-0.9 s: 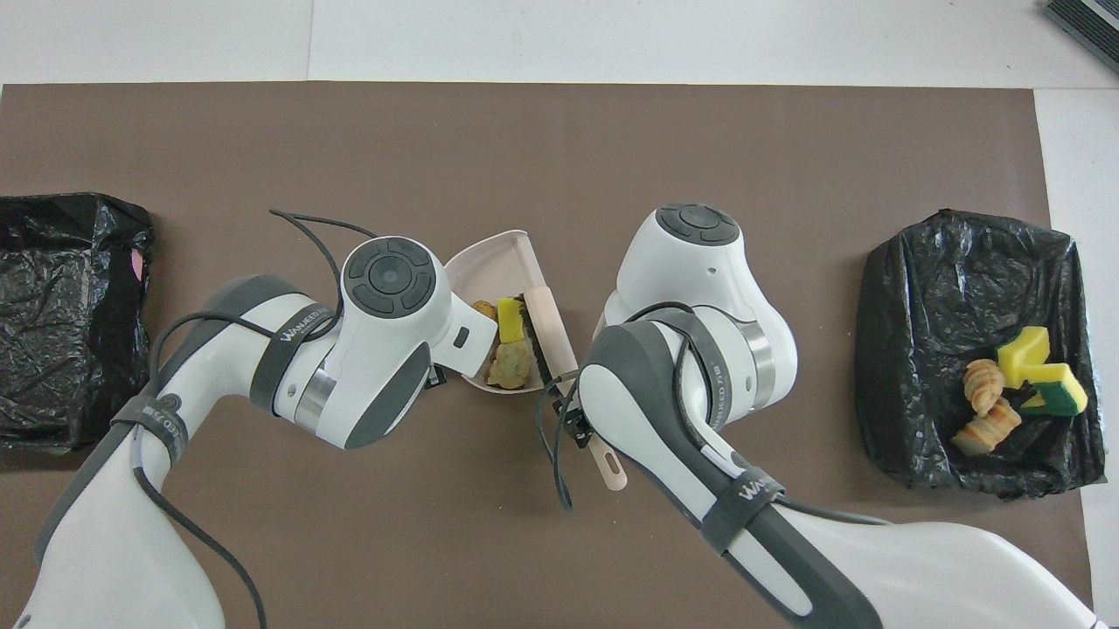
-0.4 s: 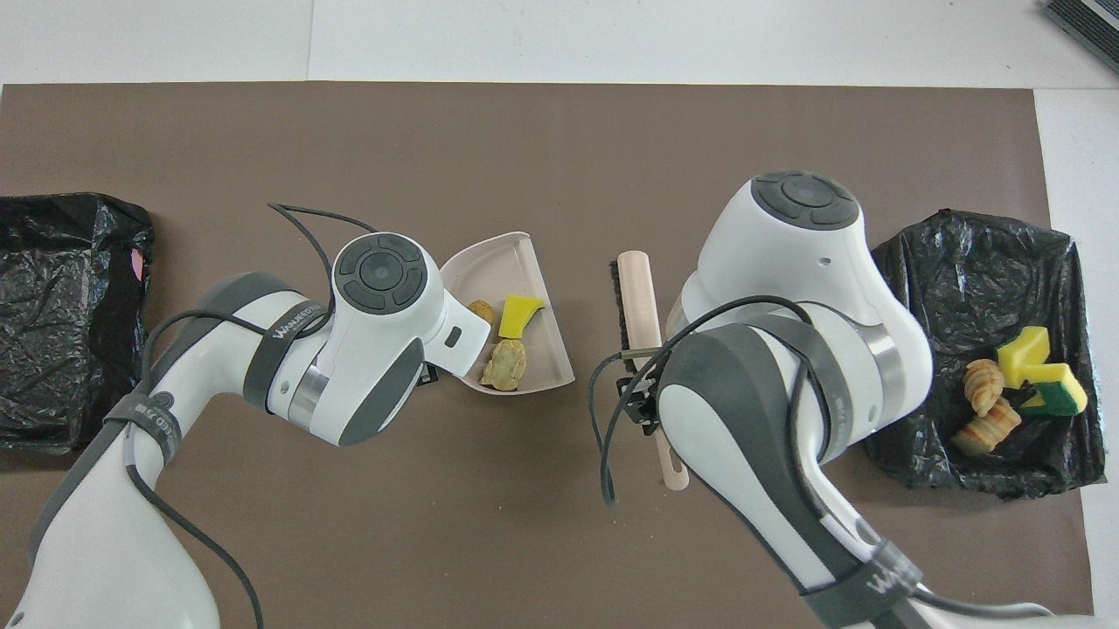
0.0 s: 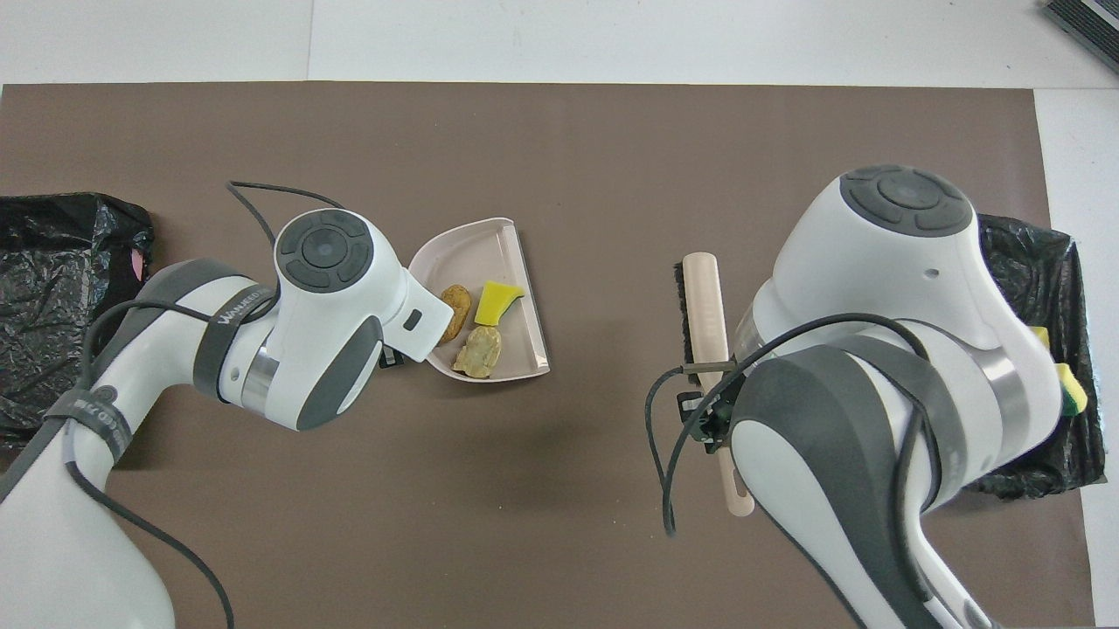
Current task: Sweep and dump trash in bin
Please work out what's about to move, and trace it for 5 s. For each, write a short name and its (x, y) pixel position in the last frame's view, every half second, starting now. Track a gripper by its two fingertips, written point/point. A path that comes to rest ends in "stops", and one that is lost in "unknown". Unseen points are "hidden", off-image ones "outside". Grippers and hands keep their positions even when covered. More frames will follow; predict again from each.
beige dustpan: (472, 304) (350, 271) (151, 271) (49, 303) hidden hidden hidden (25, 269) (200, 231) (367, 214) (447, 219)
beige hand brush: (715, 377) (712, 478) (615, 513) (590, 516) (577, 516) stops
yellow sponge piece: (498, 302) (387, 273) (193, 269) (61, 304) (5, 330) (28, 373) (49, 384) stops
brown bread roll: (451, 313) (326, 283) (129, 288) hidden hidden (11, 351) stops
pale pastry piece: (479, 351) (361, 325) (171, 328) hidden hidden hidden (5, 409) stops
robot's left gripper: (396, 331)/(391, 309) (261, 301)/(257, 276) (42, 317)/(35, 291) outside outside outside outside outside (104, 273)/(88, 251) (316, 279)/(294, 267) (442, 284)/(418, 280)
robot's right gripper: (733, 441)/(710, 442) (727, 532)/(705, 531) (627, 571)/(606, 571) (583, 559)/(564, 558) (589, 569)/(570, 568) (590, 567)/(564, 567) (598, 537)/(529, 536) (712, 378)/(637, 371) (937, 299)/(848, 296) (1115, 335)/(1007, 334) outside/(1017, 336)

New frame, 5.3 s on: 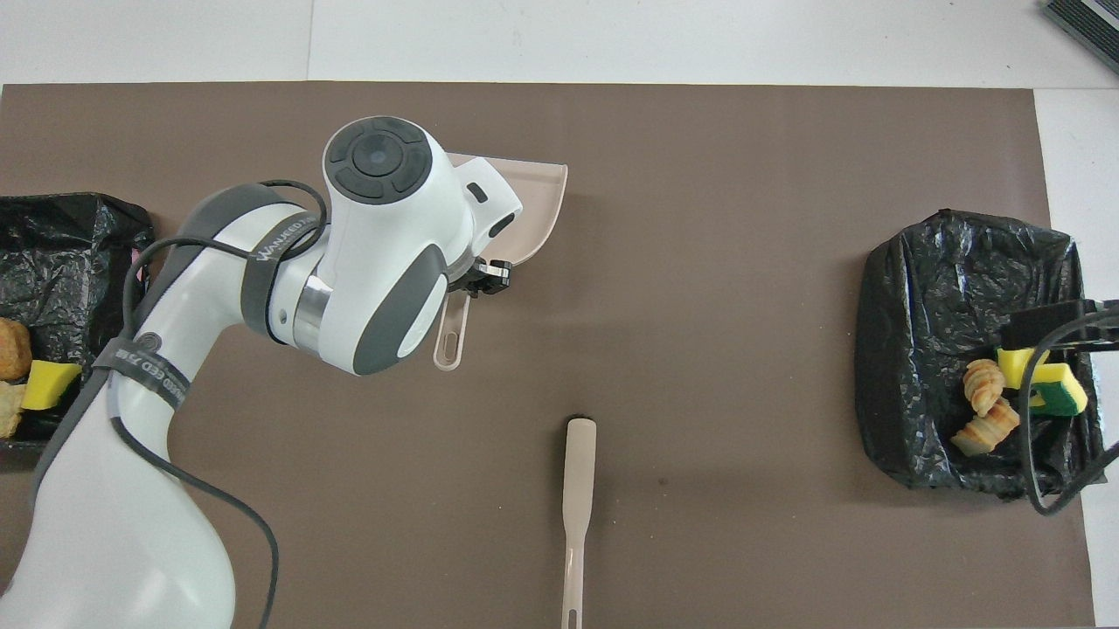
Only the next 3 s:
beige dustpan: (488, 222) (549, 227) (570, 234) (573, 245) stops
robot's left gripper: (474, 287)/(450, 284) (558, 286)/(536, 286) (588, 292)/(566, 293) (595, 292)/(553, 294) (533, 262)/(462, 272) (351, 242)/(265, 241) (131, 300)/(23, 289)

